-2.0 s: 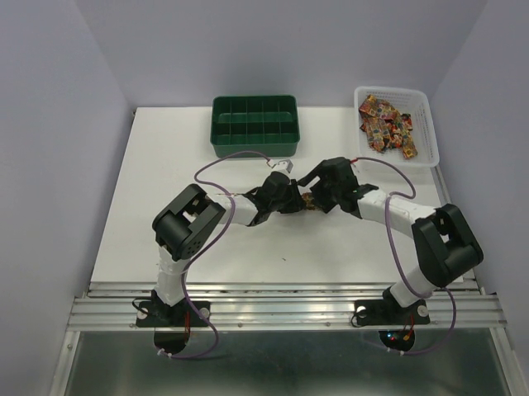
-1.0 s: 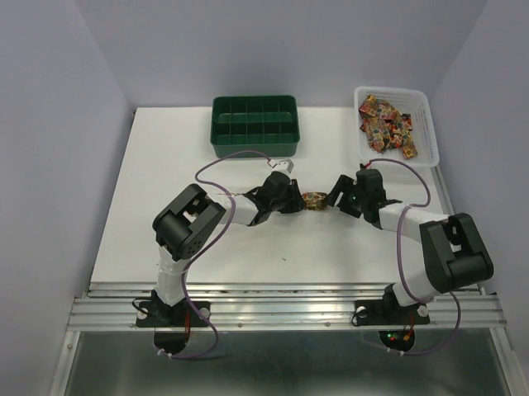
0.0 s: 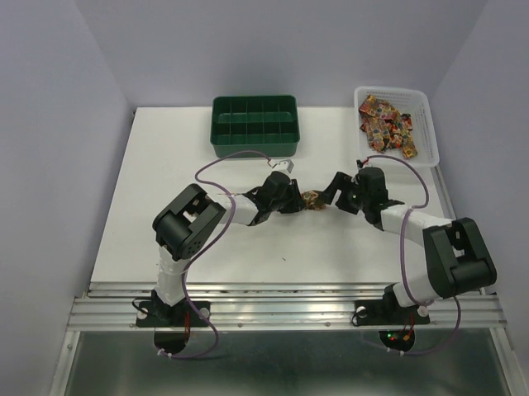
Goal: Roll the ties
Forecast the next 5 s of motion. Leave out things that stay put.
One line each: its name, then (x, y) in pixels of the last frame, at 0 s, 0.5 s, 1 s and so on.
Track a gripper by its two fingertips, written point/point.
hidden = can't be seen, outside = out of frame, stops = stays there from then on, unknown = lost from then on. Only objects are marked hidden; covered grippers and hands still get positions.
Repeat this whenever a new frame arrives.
robot's left gripper: (300, 204)/(305, 204) (300, 204)/(305, 204) (300, 204)/(305, 204) (300, 204)/(305, 204) (300, 204)/(305, 204) (296, 197)/(302, 196) (304, 203)/(309, 203) (309, 203)/(311, 203) (311, 204)/(312, 205) (303, 204)/(307, 204) (301, 204)/(305, 204)
robot's right gripper: (317, 197)/(334, 203) (314, 198)/(331, 204) (314, 196)/(332, 202) (316, 198)/(326, 202) (319, 202)/(320, 202) (323, 206)/(324, 206) (324, 207)/(325, 207) (324, 206)/(325, 206) (314, 204)/(315, 204) (313, 201)/(314, 201) (313, 199)/(314, 199)

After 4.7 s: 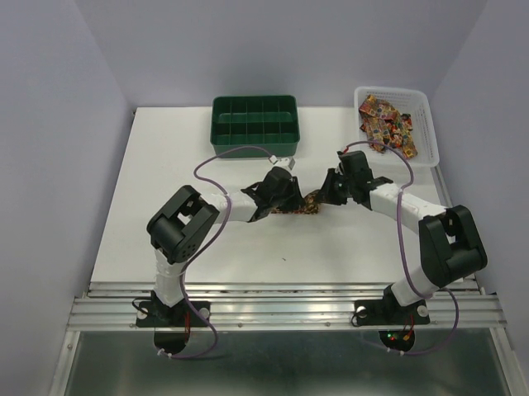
brown patterned tie: (263, 204) (261, 204) (258, 203) (254, 202) stops
robot's left gripper: (300, 203)/(305, 203) (302, 206)/(306, 206) (299, 206)/(302, 206) (290, 206)/(294, 206) (280, 197)/(284, 196) (280, 198)/(287, 197) (272, 207)/(277, 206) (277, 206)/(286, 204) (281, 204)/(290, 202) (282, 205)/(286, 204) (283, 204)/(286, 204)
robot's right gripper: (314, 199)/(315, 199) (309, 200)/(310, 200) (300, 199)/(301, 200) (295, 202)/(296, 203) (288, 202)/(298, 204) (285, 201)/(298, 205) (281, 197)/(295, 203) (280, 194)/(293, 202) stops

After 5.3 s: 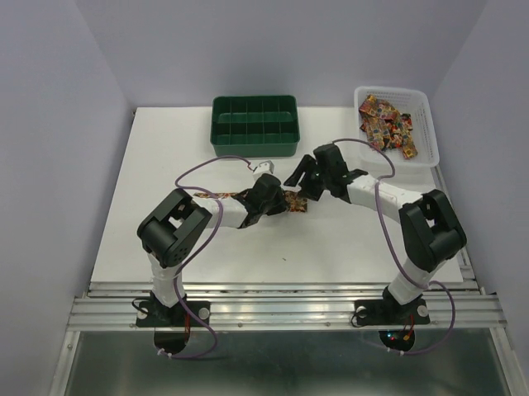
robot's left gripper: (284, 204)/(286, 204) (285, 204)/(286, 204) (286, 205)/(287, 204) (285, 207)/(286, 207) (285, 208)/(286, 208) (285, 209)/(286, 208) (285, 209)/(286, 208) (285, 209)/(286, 209) (284, 210)/(286, 209) (274, 214)/(284, 210) (271, 203)/(284, 199)
robot's right gripper: (286, 183)/(298, 191) (288, 179)/(292, 181) (288, 190)/(290, 191) (285, 194)/(287, 194) (288, 189)/(298, 191) (302, 191)/(317, 194) (296, 200)/(310, 202) (293, 202)/(304, 204) stops

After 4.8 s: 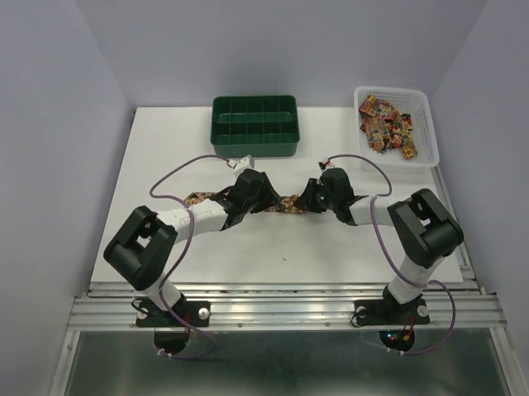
brown patterned tie: (246, 202) (249, 202) (251, 201) (252, 201) (252, 201) (252, 201) (252, 201) (253, 202) (258, 204) (265, 204) (267, 205)
robot's left gripper: (267, 201)/(279, 197) (275, 206)/(286, 203) (283, 201)/(285, 201) (285, 200)/(287, 199) (286, 200)/(288, 200) (286, 201)/(288, 201) (286, 202)/(288, 202) (287, 203)/(288, 203) (289, 207)/(292, 206) (286, 210)/(288, 209) (303, 209)/(303, 209)
robot's right gripper: (297, 203)/(300, 204) (297, 203)/(300, 203) (296, 203)/(300, 203) (298, 203)/(306, 204) (299, 206)/(307, 208) (300, 201)/(307, 203) (299, 200)/(307, 203) (300, 201)/(304, 202) (306, 205)/(309, 206) (322, 205)/(325, 206) (325, 205)/(328, 206)

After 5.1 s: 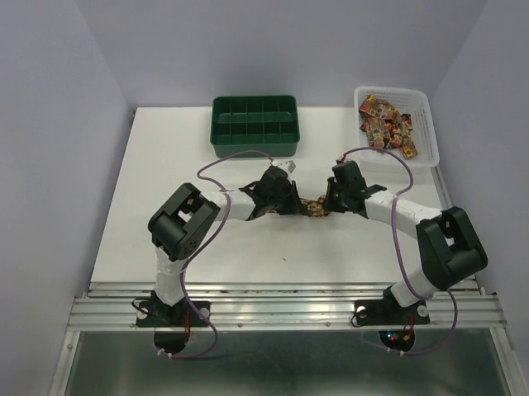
brown patterned tie: (267, 205) (266, 205) (264, 205) (263, 203) (262, 202) (260, 200) stops
robot's left gripper: (305, 210)/(305, 210) (308, 210)/(308, 210) (308, 209)/(308, 209) (305, 207)/(305, 207) (290, 203)/(291, 203) (272, 198)/(272, 198) (267, 200)/(267, 200) (266, 200)/(266, 200) (272, 201)/(273, 201) (276, 204)/(278, 203) (280, 201)/(285, 199)
robot's right gripper: (324, 205)/(327, 206) (323, 206)/(326, 206) (310, 202)/(313, 202) (305, 201)/(307, 201) (306, 200)/(308, 201) (303, 199)/(305, 200) (301, 199)/(304, 200) (296, 197)/(304, 200) (287, 193)/(302, 199) (278, 191)/(292, 198) (275, 190)/(289, 199)

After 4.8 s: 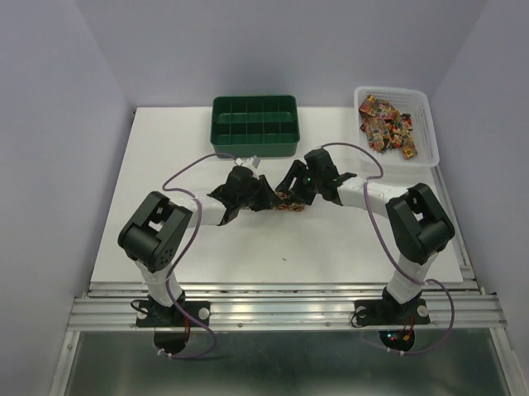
brown patterned tie: (257, 200) (256, 200) (256, 199) (256, 199) (256, 199) (256, 199) (256, 199) (265, 201) (270, 203) (273, 208) (277, 215)
robot's left gripper: (278, 202)/(282, 201) (279, 204)/(284, 202) (279, 203)/(283, 201) (278, 203)/(282, 201) (278, 203)/(283, 201) (278, 203)/(283, 201) (279, 204)/(283, 202) (273, 192)/(278, 191) (267, 202)/(271, 202) (268, 211)/(272, 210) (269, 216)/(272, 215)
robot's right gripper: (276, 189)/(290, 198) (275, 191)/(288, 200) (275, 190)/(289, 198) (297, 183)/(312, 189) (299, 193)/(312, 196) (294, 195)/(305, 198) (297, 199)/(300, 200) (311, 203)/(315, 204) (319, 206)/(323, 208) (321, 202)/(326, 203) (324, 201)/(329, 201)

